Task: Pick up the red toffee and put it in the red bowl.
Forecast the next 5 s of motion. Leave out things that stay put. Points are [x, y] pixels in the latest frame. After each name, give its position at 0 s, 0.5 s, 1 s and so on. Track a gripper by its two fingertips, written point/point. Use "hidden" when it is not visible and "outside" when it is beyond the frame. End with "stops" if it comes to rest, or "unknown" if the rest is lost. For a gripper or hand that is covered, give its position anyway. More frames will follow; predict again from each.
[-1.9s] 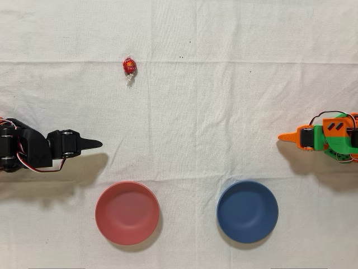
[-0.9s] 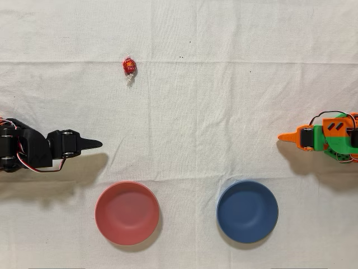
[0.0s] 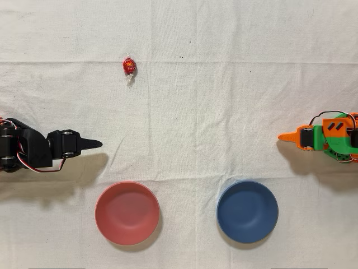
gripper: [100, 144]/[100, 144] [100, 144]/[100, 144] [101, 147]/[101, 147] [106, 147]/[106, 147] [115, 137]/[115, 137] [106, 101]/[106, 101] [112, 88]/[123, 79] [107, 73]/[121, 59] [110, 65]/[123, 50] [118, 66]/[130, 52] [119, 69]/[131, 56]

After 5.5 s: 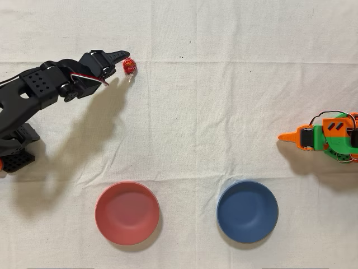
red wrapped toffee: [129, 68] [129, 68] [129, 68] [129, 68] [129, 68] [129, 68] [128, 67] [126, 66] [117, 72] [124, 101] [129, 127]
gripper: [117, 68]/[129, 55] [118, 69]/[130, 56] [122, 70]/[133, 57] [130, 73]/[141, 61] [129, 73]/[140, 60] [128, 72]/[137, 62] [128, 72]/[135, 64] [126, 71]/[133, 63] [119, 78]/[125, 70] [123, 106]/[130, 100] [128, 132]/[136, 128]

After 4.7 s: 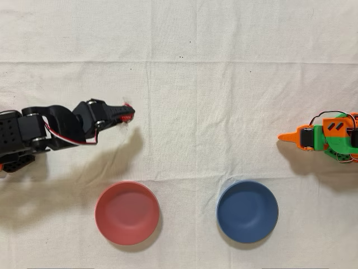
red wrapped toffee: [126, 113] [130, 137] [133, 164] [131, 181] [130, 198] [129, 216] [138, 212] [145, 209] stops
gripper: [127, 118]/[134, 112] [130, 141]/[138, 138] [132, 165]/[140, 164] [128, 186]/[136, 187] [125, 203]/[133, 206] [126, 216]/[134, 220] [127, 220]/[136, 225] [128, 221]/[141, 229] [127, 218]/[138, 224] [127, 197]/[131, 199] [119, 160]/[119, 160]

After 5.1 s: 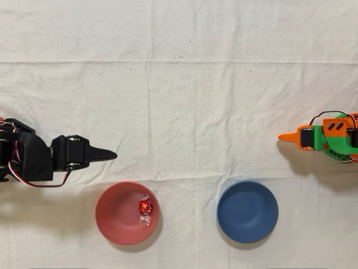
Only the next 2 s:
gripper: [117, 155]/[117, 155] [109, 139]/[109, 139] [106, 139]/[106, 139] [109, 141]/[109, 141] [104, 143]/[104, 143]

